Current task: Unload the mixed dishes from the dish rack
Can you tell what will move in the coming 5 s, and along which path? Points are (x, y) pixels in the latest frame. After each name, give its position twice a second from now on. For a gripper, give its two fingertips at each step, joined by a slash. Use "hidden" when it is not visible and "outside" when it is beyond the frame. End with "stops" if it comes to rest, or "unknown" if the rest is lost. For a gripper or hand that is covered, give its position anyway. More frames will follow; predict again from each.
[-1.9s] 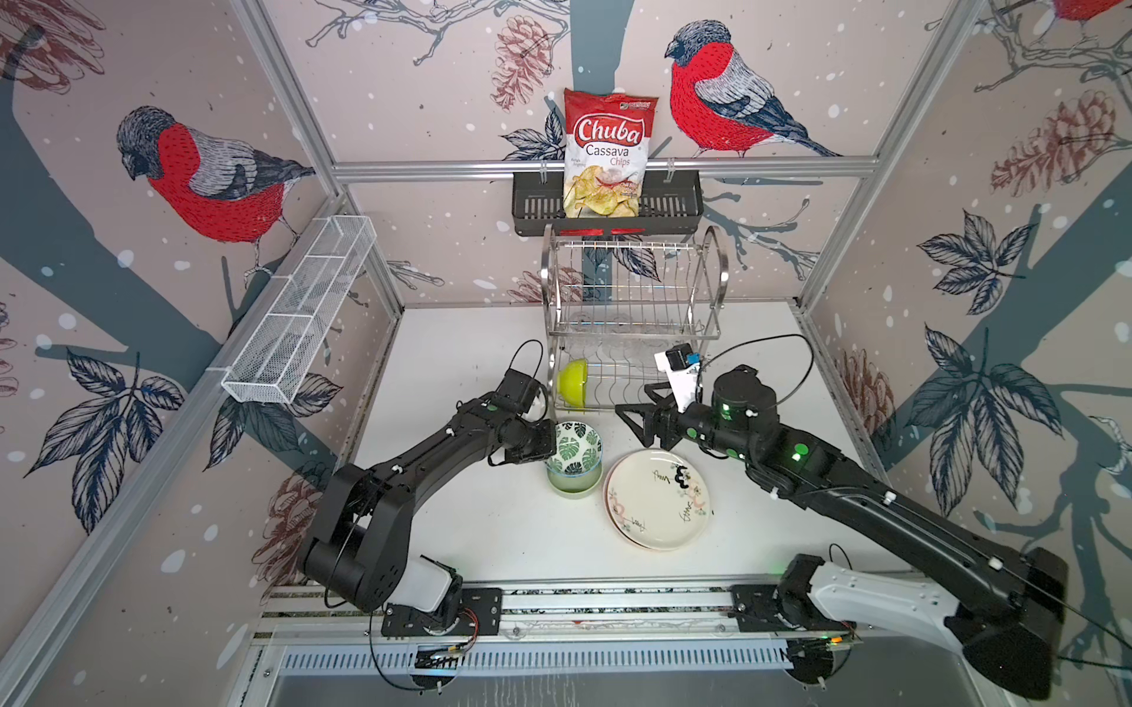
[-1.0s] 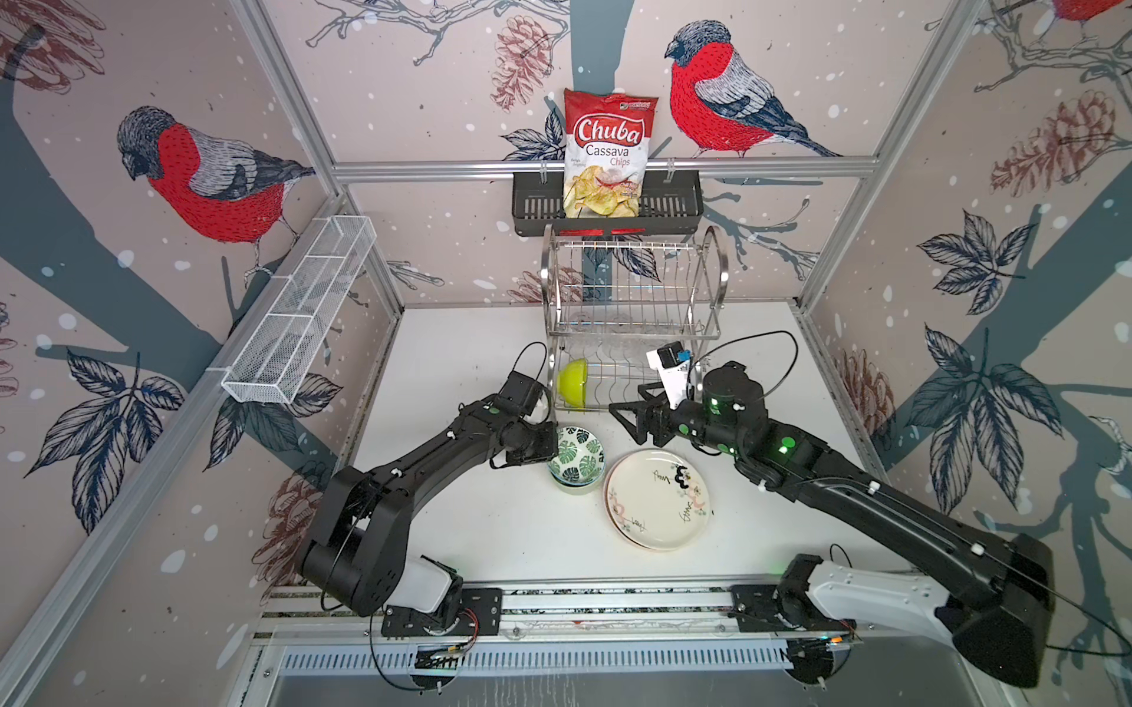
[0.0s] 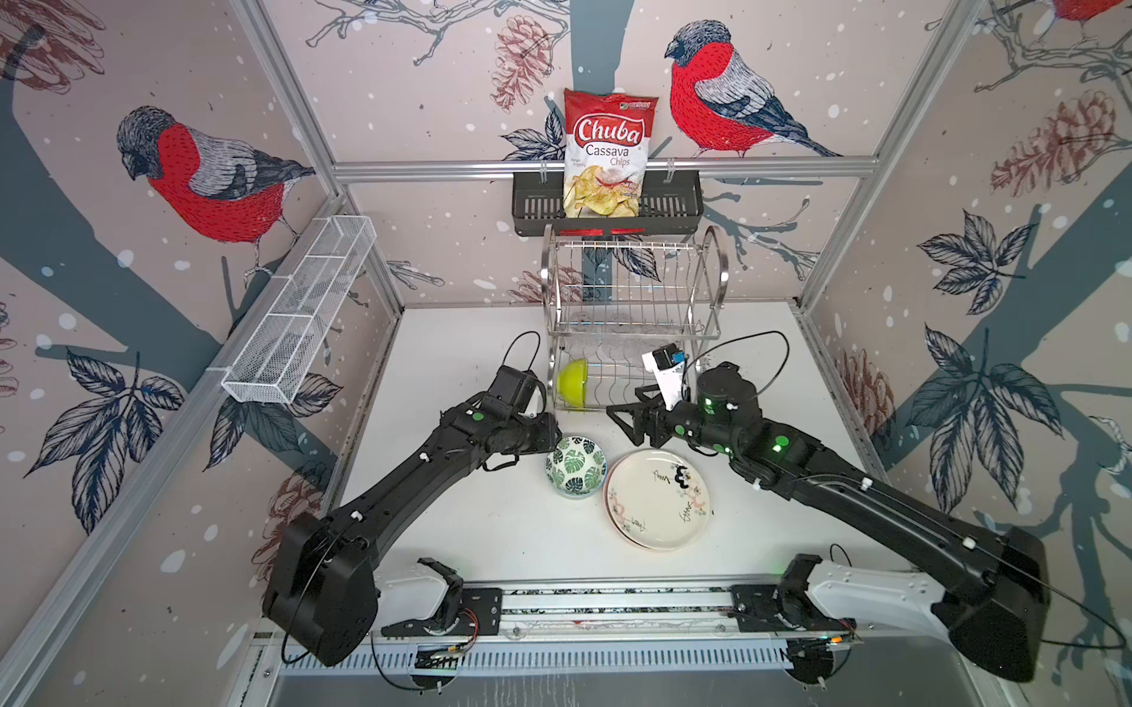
lime green bowl: (573, 382) (573, 382) (573, 382) (574, 382) (577, 381) (578, 380) (585, 380) (589, 380) (592, 383) stops
two-tier metal dish rack: (630, 323) (630, 323) (630, 323) (630, 323) (631, 323) (634, 322) (644, 323) (647, 323) (650, 326) stops
robot's left gripper: (544, 439)/(561, 437) (520, 416)/(550, 410) (528, 391)/(554, 385) (549, 377)/(565, 373) (556, 375)/(564, 372) (558, 370)/(564, 369) (565, 367)/(571, 366) (569, 363)/(575, 361) (570, 364)/(576, 363) (576, 366)/(582, 365) (578, 370)/(584, 369)
robot's right gripper: (607, 411)/(634, 393) (593, 417)/(620, 402) (592, 394)/(615, 389) (584, 382)/(598, 380) (573, 375)/(578, 375) (567, 376)/(569, 377) (577, 373)/(579, 374) (583, 370)/(584, 371) (583, 374)/(585, 375) (588, 380)/(589, 381) (592, 386)/(593, 387)

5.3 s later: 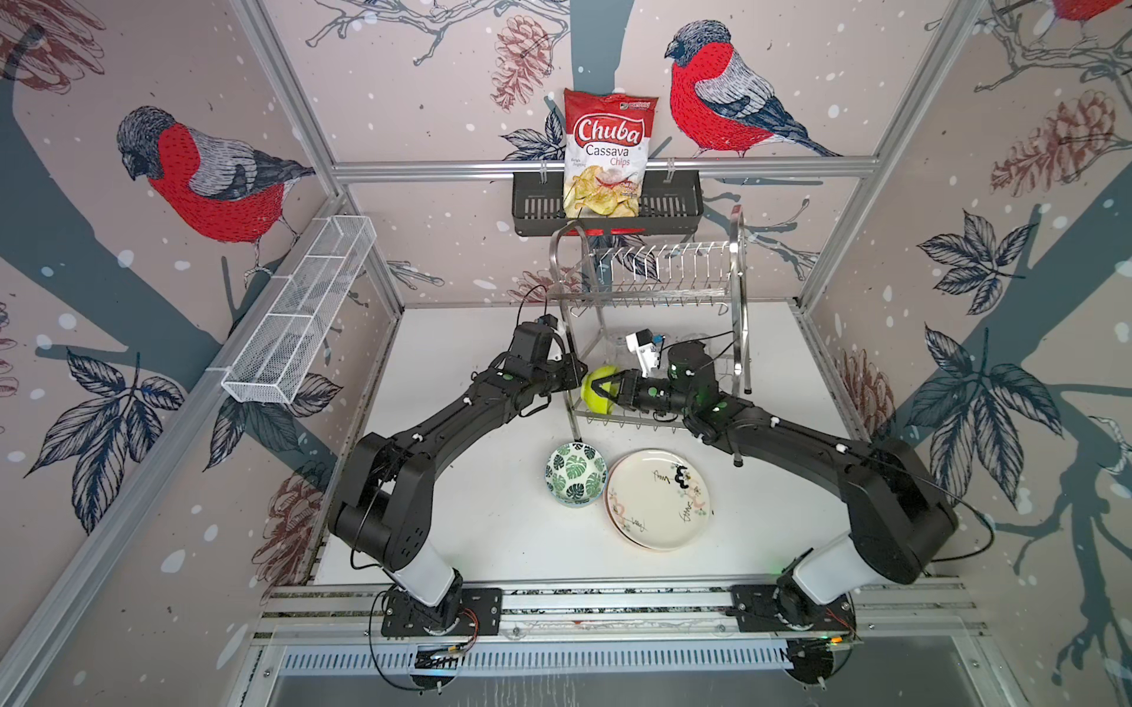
lime green bowl: (600, 389) (598, 382) (596, 374) (595, 370) (593, 367) (593, 366) (594, 366) (593, 370) (591, 376) (589, 376) (580, 375)
two-tier metal dish rack: (654, 332) (647, 323) (640, 315) (643, 314) (646, 315) (647, 315) (648, 315) (648, 317) (647, 320) (639, 322) (633, 321)
robot's left gripper: (579, 369)/(584, 368) (577, 366)/(582, 365) (572, 361)/(577, 360) (572, 357)/(576, 356) (568, 356)/(573, 355) (568, 356)/(573, 355) (569, 356)/(574, 355) (561, 353)/(573, 350) (553, 340)/(574, 335) (558, 335)/(565, 333) (554, 339)/(561, 337)
robot's right gripper: (593, 384)/(595, 385) (593, 379)/(595, 380) (593, 369)/(595, 370) (591, 363)/(593, 364) (588, 361)/(589, 362) (590, 353)/(591, 355) (593, 353)/(593, 355) (589, 361)/(589, 363) (590, 369)/(590, 370) stops

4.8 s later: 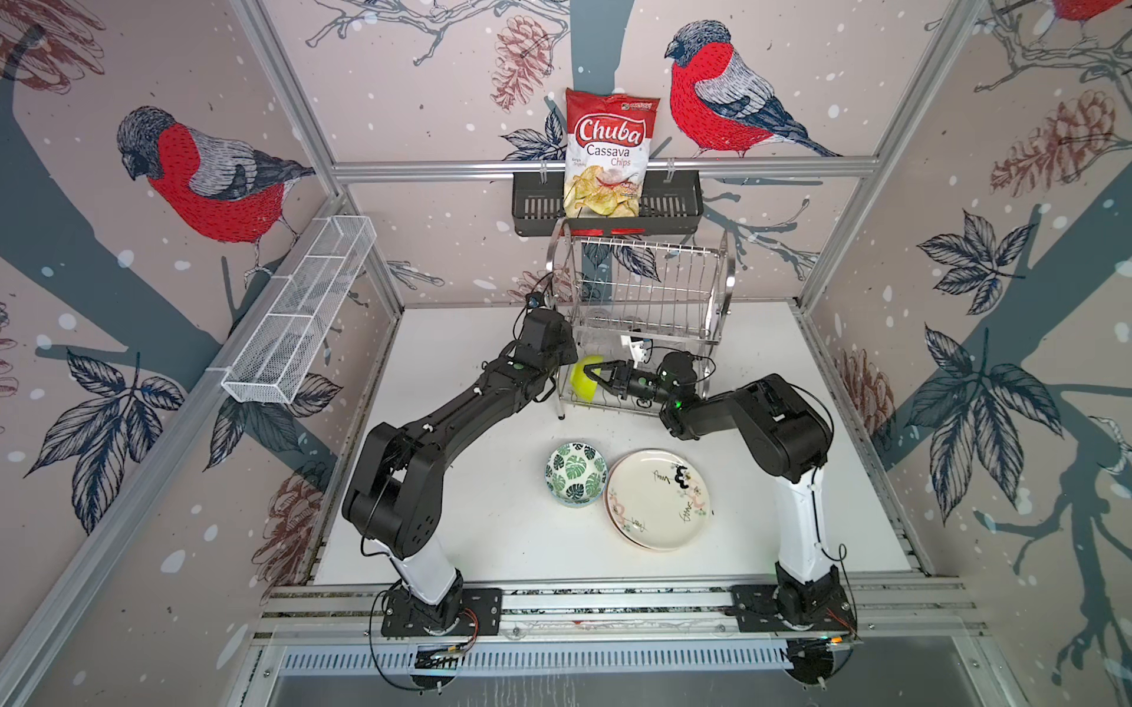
lime green bowl: (585, 376) (573, 373) (573, 368) (585, 378) (603, 394) (601, 417) (603, 449) (589, 460) hidden hidden hidden
robot's left gripper: (557, 336)/(564, 335) (545, 340)/(552, 338) (542, 341)/(549, 339) (538, 342)/(550, 337) (526, 345)/(544, 339) (510, 374)/(531, 366) (503, 391)/(531, 384) (541, 389)/(574, 387) (562, 417)/(592, 417) (564, 430)/(583, 432) (568, 442)/(571, 443)
robot's right gripper: (585, 369)/(585, 370) (573, 361)/(573, 362) (574, 358)/(573, 359) (587, 370)/(587, 371) (601, 387)/(601, 388) (596, 416)/(596, 416) (588, 460)/(590, 459) (576, 482)/(578, 479) (573, 490)/(575, 486) (571, 483)/(573, 479) (569, 480)/(571, 476)

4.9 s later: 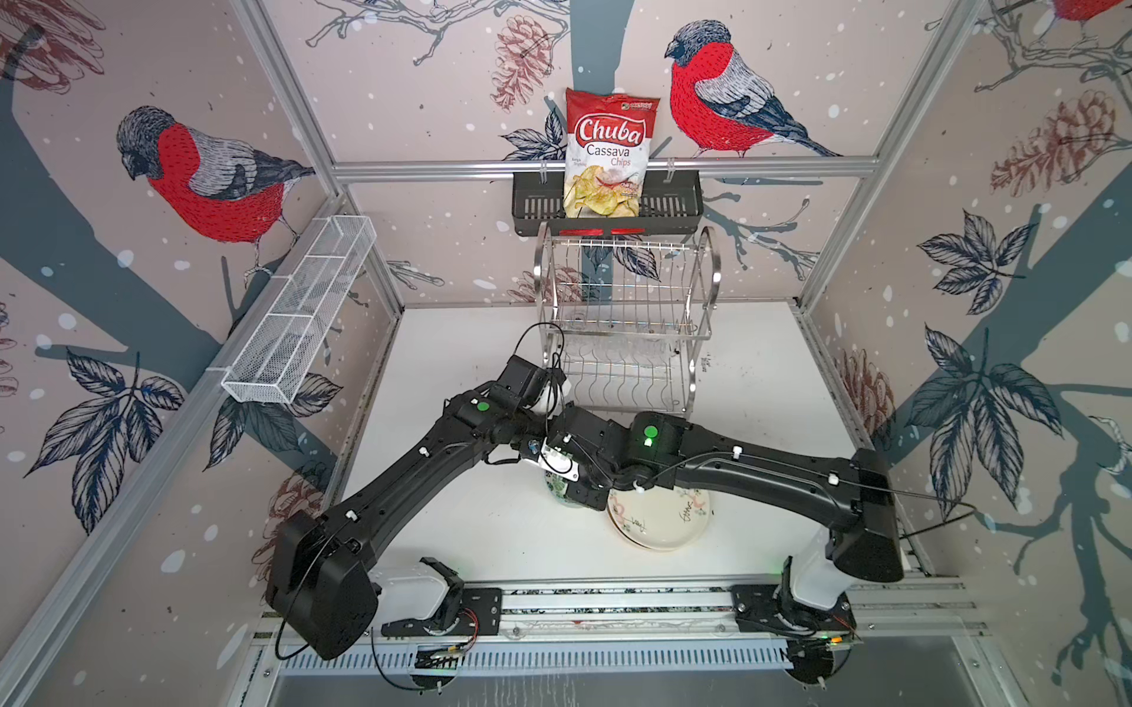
robot's left gripper: (570, 442)/(571, 443) (563, 451)/(566, 451) (551, 457)/(554, 457) (562, 459)/(565, 459) (558, 455)/(579, 458) (538, 419)/(570, 422) (507, 392)/(539, 383) (540, 375)/(556, 371) (563, 375)/(568, 374) stops
robot's right gripper: (568, 480)/(570, 476) (563, 489)/(577, 456) (609, 443)/(624, 418) (616, 437)/(631, 416) (619, 441)/(634, 420) (633, 429)/(659, 413) (668, 402)/(682, 401) (670, 391)/(679, 392) (664, 381)/(679, 381) (644, 374)/(685, 372) (639, 354)/(678, 353)

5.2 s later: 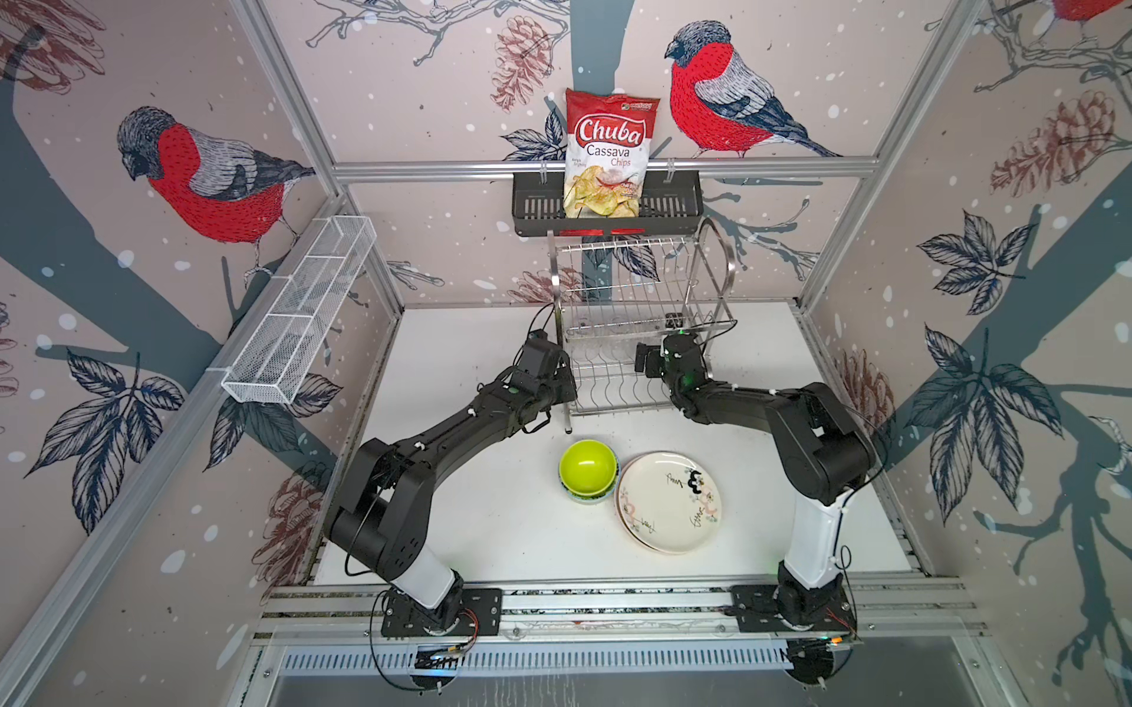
clear drinking glass: (601, 341) (601, 341) (601, 341) (601, 341) (601, 341) (601, 341) (602, 342) (609, 347) (626, 357) (631, 366) (632, 375)
robot's right gripper: (639, 345)/(678, 344) (637, 335)/(674, 335) (633, 328)/(669, 329) (636, 328)/(666, 328) (639, 332)/(669, 333) (629, 347)/(661, 348) (615, 356)/(646, 358) (607, 364)/(636, 371) (606, 374)/(631, 386) (602, 381)/(625, 395) (597, 393)/(613, 409)

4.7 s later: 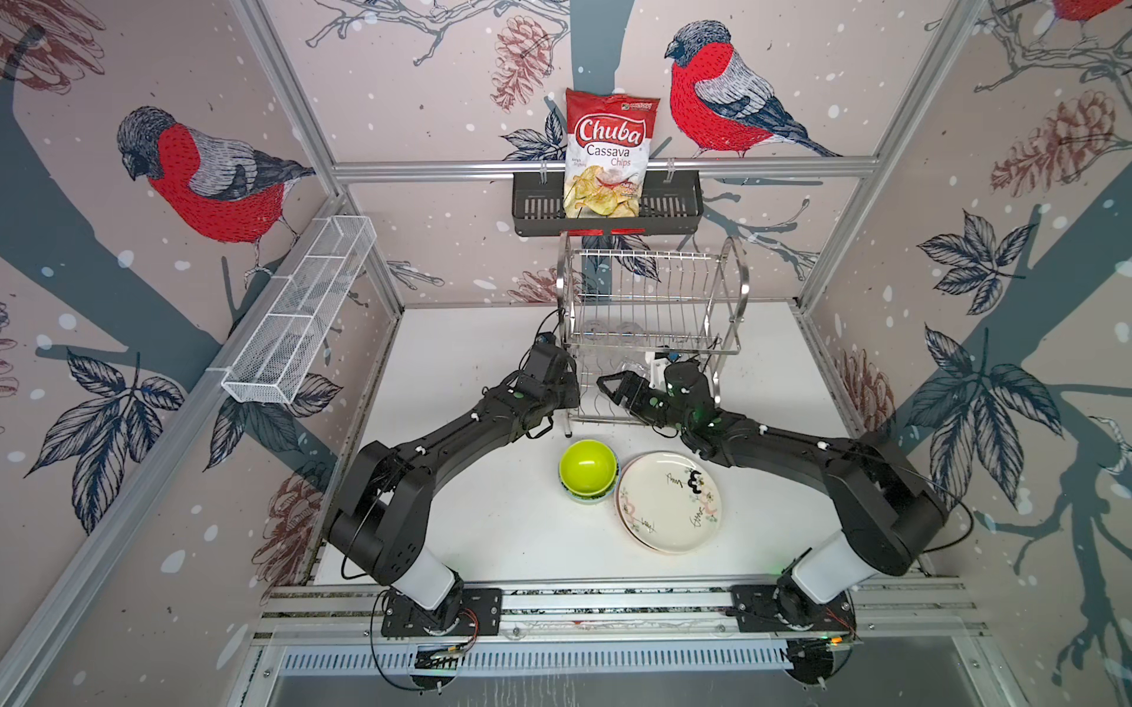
clear drinking glass: (630, 368) (633, 379) (648, 372) (616, 393) (629, 393) (651, 401) (663, 413) (662, 418) (665, 414) (672, 409) (677, 411)
robot's left gripper: (565, 385)/(571, 384) (565, 384)/(571, 384) (566, 384)/(571, 384) (565, 384)/(571, 384) (570, 378)/(575, 377) (557, 374)/(580, 369) (534, 400)/(564, 393) (541, 425)/(571, 423) (568, 449)/(598, 453) (593, 465)/(623, 472) (610, 468)/(639, 477)
robot's right gripper: (598, 382)/(617, 396) (601, 395)/(617, 411) (623, 387)/(638, 405) (587, 415)/(604, 431) (594, 400)/(609, 414) (624, 415)/(640, 429) (630, 426)/(646, 441) (629, 431)/(644, 448) (630, 426)/(645, 445) (638, 421)/(651, 442) (645, 423)/(656, 445)

